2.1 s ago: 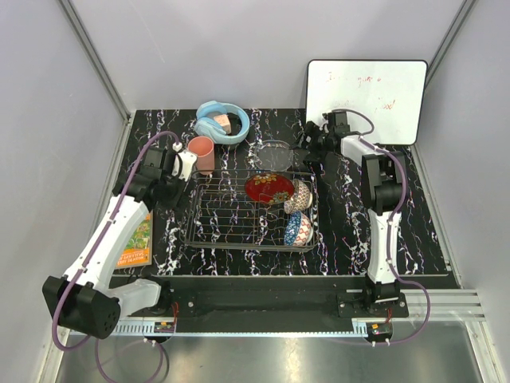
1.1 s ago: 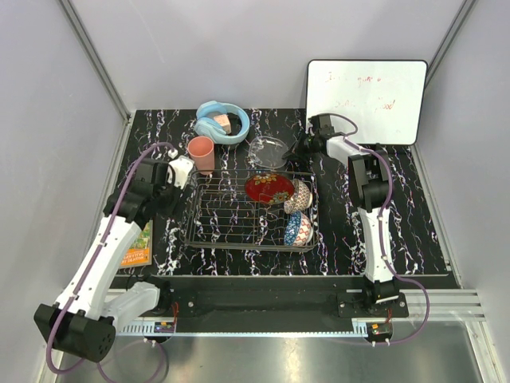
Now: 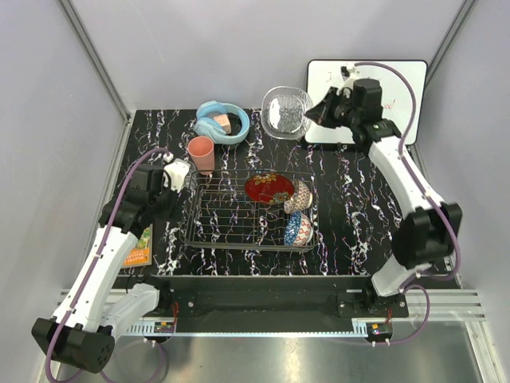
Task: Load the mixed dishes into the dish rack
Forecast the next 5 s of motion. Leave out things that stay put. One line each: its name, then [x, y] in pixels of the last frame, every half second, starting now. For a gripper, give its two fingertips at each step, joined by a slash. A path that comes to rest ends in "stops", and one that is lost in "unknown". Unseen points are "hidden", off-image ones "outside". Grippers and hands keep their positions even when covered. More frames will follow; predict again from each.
clear glass plate: [286, 113] [284, 158] [278, 189] [271, 203] [274, 205] [274, 209] [270, 208] [268, 209] [266, 211] stops
robot's right gripper: [308, 114]/[308, 114] [309, 153]/[309, 153] [299, 179]/[299, 179] [286, 194]/[286, 194] [286, 191]/[286, 191] [281, 195]/[281, 195] [279, 194]/[279, 194] [280, 196]/[280, 196] [283, 195]/[283, 195] [288, 194]/[288, 194] [294, 197]/[294, 197]

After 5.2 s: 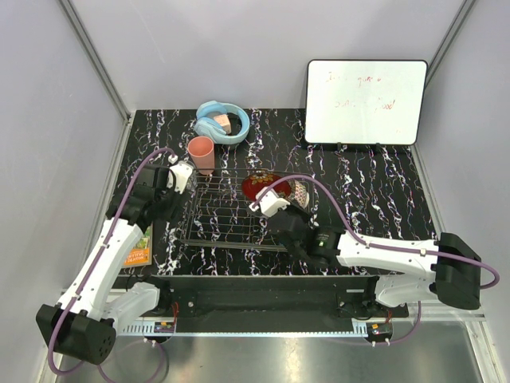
clear glass plate: [263, 213] [263, 214] [263, 215] [263, 215] [264, 215] [267, 215] [279, 217] stops
wire dish rack: [248, 210] [248, 210] [248, 210] [248, 210] [249, 210] [252, 211] [262, 211] stops
robot's left gripper: [158, 203]/[177, 212] [158, 200]/[177, 210] [157, 198]/[176, 208] [158, 198]/[177, 207] [169, 203]/[185, 212] [185, 205]/[198, 214] [197, 210]/[209, 220] [182, 158]/[200, 168] [184, 133]/[197, 137] [187, 146]/[195, 148] [190, 148]/[191, 148]
robot's right gripper: [295, 199]/[295, 199] [298, 211]/[301, 206] [299, 207]/[307, 198] [262, 157]/[283, 145] [253, 130]/[275, 122] [273, 138]/[295, 133] [278, 143]/[299, 138] [278, 145]/[300, 140] [283, 152]/[304, 147] [285, 153]/[306, 149] [286, 155]/[307, 151]

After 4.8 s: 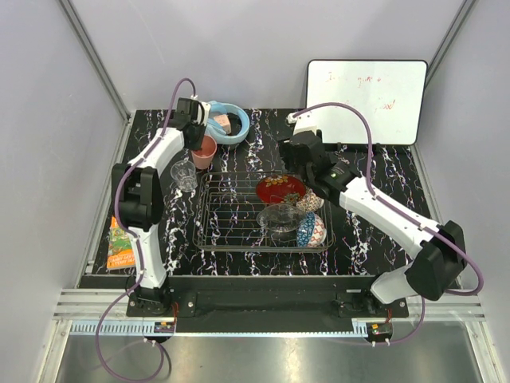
pink cup: [203, 152] [210, 157] [221, 160] [220, 164] [221, 167] [221, 165] [221, 165] [223, 162] [232, 160] [231, 179] [231, 195]
robot's left gripper: [193, 147]/[194, 147] [185, 125]/[187, 125] [213, 152]/[213, 153] [216, 159]/[216, 159] [217, 160]/[217, 160] [217, 158]/[217, 158] [217, 158]/[217, 159] [200, 157]/[206, 158] [158, 165]/[174, 164] [156, 172]/[174, 173] [158, 178]/[174, 179]
robot's right gripper: [286, 155]/[307, 151] [271, 153]/[298, 151] [259, 159]/[260, 167] [262, 154]/[252, 164] [256, 157]/[246, 164] [239, 172]/[233, 178] [232, 169]/[227, 172] [230, 172]/[232, 174] [228, 162]/[246, 157] [224, 177]/[242, 167] [228, 202]/[243, 190]

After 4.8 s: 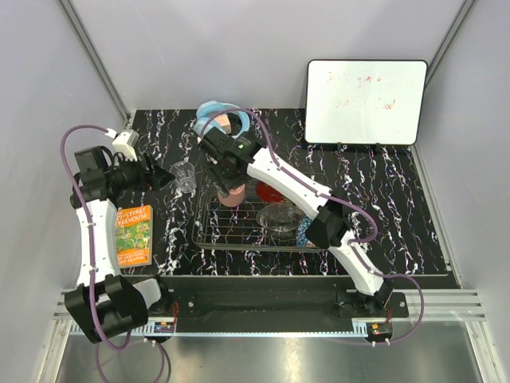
pink cup: [231, 191] [232, 202] stops
clear glass tumbler: [184, 176] [184, 176] [184, 176] [184, 176] [185, 178] [185, 179] [188, 174] [205, 193] stops
robot's left gripper: [156, 175]/[174, 175] [158, 178]/[175, 178] [160, 177]/[178, 176] [160, 177]/[176, 175] [172, 176]/[177, 176] [173, 174]/[173, 174] [178, 165]/[178, 166] [197, 184]/[197, 184] stops
robot's right gripper: [227, 194]/[243, 183] [227, 206]/[241, 193] [224, 207]/[238, 194] [220, 206]/[240, 188] [220, 193]/[244, 173] [227, 191]/[253, 174] [235, 187]/[256, 182] [228, 188]/[237, 189] [222, 195]/[226, 198] [217, 196]/[216, 200] [212, 197]/[211, 200]

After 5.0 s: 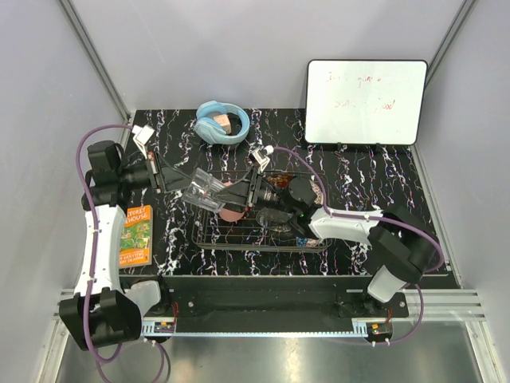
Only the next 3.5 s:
clear glass tumbler: [206, 191] [219, 189] [230, 210] [233, 221] [236, 226] [235, 228] [230, 228] [229, 228]
robot's left gripper: [198, 181]/[198, 181] [186, 182]/[191, 181] [160, 181]/[177, 179] [156, 196]/[176, 194] [155, 196]/[176, 195] [154, 195]/[176, 195] [153, 195]/[175, 195] [149, 196]/[172, 197]
robot's right gripper: [212, 196]/[211, 200] [225, 198]/[231, 194] [237, 221]/[254, 214] [229, 227]/[246, 216] [235, 232]/[251, 220] [233, 236]/[248, 222] [228, 242]/[247, 222] [241, 217]/[265, 196]

